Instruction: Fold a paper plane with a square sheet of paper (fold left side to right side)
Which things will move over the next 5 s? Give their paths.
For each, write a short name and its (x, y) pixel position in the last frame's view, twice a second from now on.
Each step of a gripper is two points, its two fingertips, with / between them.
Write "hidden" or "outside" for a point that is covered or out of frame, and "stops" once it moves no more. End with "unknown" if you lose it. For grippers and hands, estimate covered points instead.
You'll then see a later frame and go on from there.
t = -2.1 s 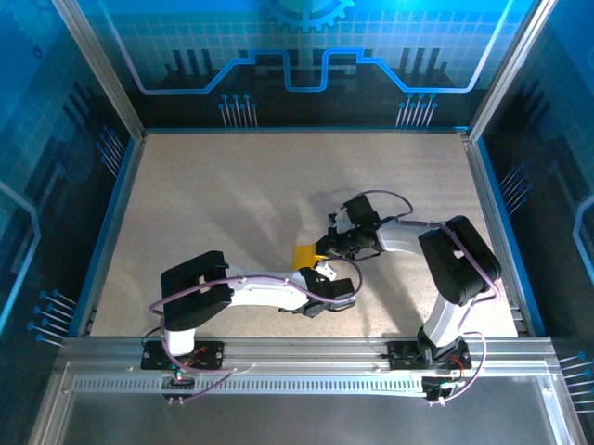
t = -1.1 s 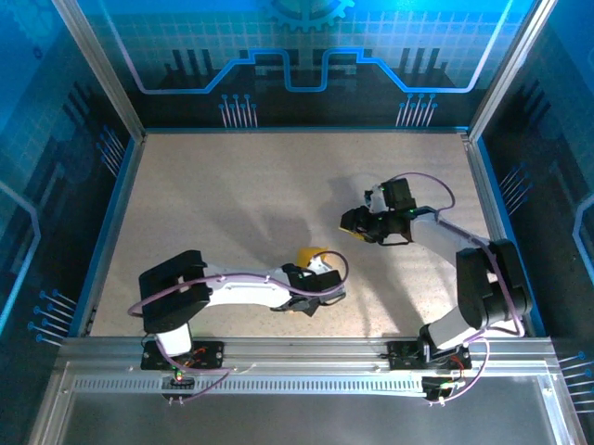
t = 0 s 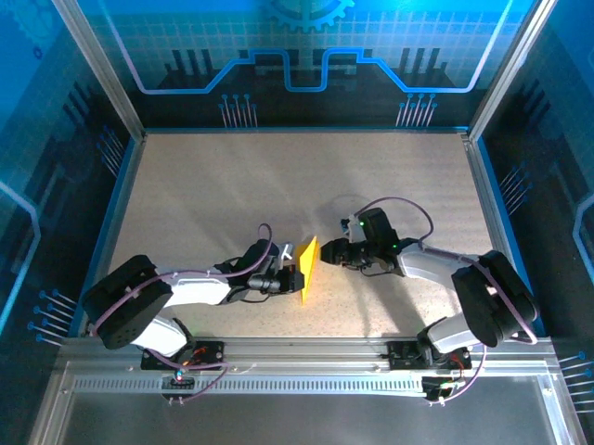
robot's right gripper: (320, 256)/(330, 259) (312, 262)/(322, 265) stops

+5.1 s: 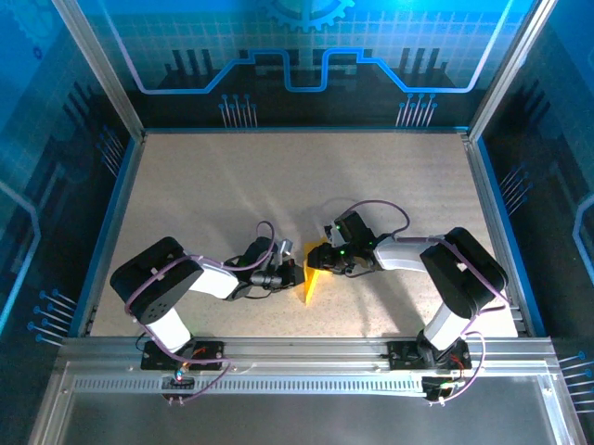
robot's left gripper: (306, 278)/(306, 277) (306, 278)/(306, 278) (306, 278)/(306, 278) (306, 278)/(307, 278) (303, 272)/(303, 272) (290, 252)/(290, 252) (294, 260)/(294, 260) (303, 271)/(303, 271) (310, 279)/(310, 279) (314, 282)/(314, 282) (316, 280)/(320, 284)
robot's right gripper: (308, 264)/(319, 267) (310, 265)/(319, 268) (312, 264)/(322, 267) (317, 264)/(327, 267) (321, 247)/(332, 249) (338, 245)/(350, 247) (341, 241)/(353, 246) (340, 240)/(355, 250) (336, 245)/(353, 258) (333, 248)/(343, 257) (334, 254)/(336, 255)

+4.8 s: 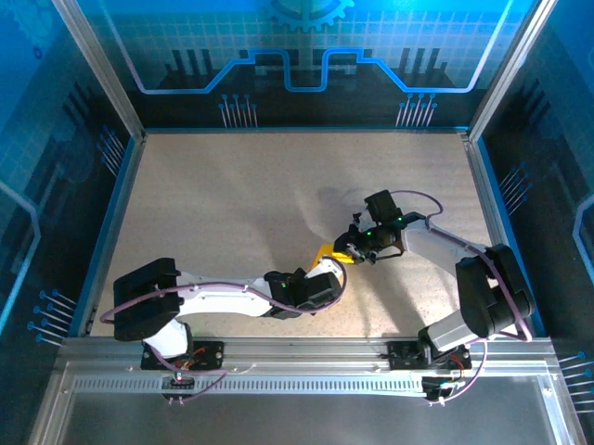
robot's left gripper: (316, 281)/(317, 283) (313, 281)/(320, 287) (313, 282)/(316, 285) (313, 283)/(317, 287) (314, 285)/(317, 288) (318, 287)/(318, 287) (319, 281)/(319, 282) (315, 274)/(315, 274) (319, 270)/(319, 269) stops
robot's right gripper: (333, 254)/(337, 256) (334, 255)/(335, 256) (333, 256)/(334, 257) (333, 257)/(334, 258) (333, 258)/(334, 259) (330, 251)/(341, 258) (355, 247)/(371, 258) (346, 259)/(360, 267) (331, 257)/(343, 265) (324, 248)/(334, 255) (321, 246)/(329, 253)

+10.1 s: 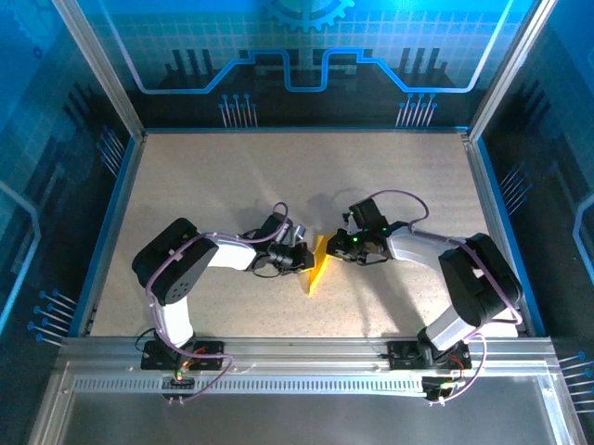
robot's left gripper: (315, 266)/(315, 266) (315, 266)/(315, 266) (315, 266)/(315, 266) (307, 254)/(310, 253) (319, 262)/(320, 261) (319, 272)/(319, 272) stops
robot's right gripper: (328, 252)/(331, 253) (325, 252)/(327, 253) (327, 255)/(329, 256) (329, 256)/(329, 256) (329, 256)/(329, 256) (329, 256)/(329, 256) (329, 256)/(330, 256) (330, 256)/(330, 256) (329, 253)/(329, 253) (322, 263)/(322, 263) (322, 265)/(322, 265)

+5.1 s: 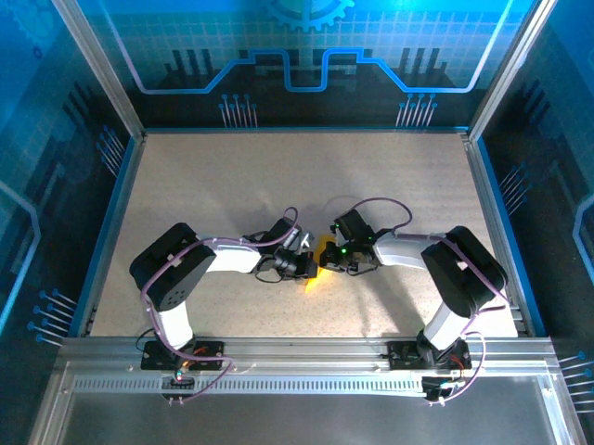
robot's left gripper: (316, 276)/(316, 276) (316, 276)/(316, 276) (317, 275)/(317, 275) (317, 275)/(317, 275) (317, 275)/(317, 275) (316, 275)/(316, 275) (316, 275)/(316, 275) (312, 272)/(312, 272) (317, 286)/(317, 286) stops
robot's right gripper: (322, 265)/(322, 265) (325, 263)/(325, 263) (332, 255)/(333, 256) (340, 248)/(340, 248) (348, 237)/(348, 237) (333, 245)/(333, 245) (318, 264)/(319, 264) stops

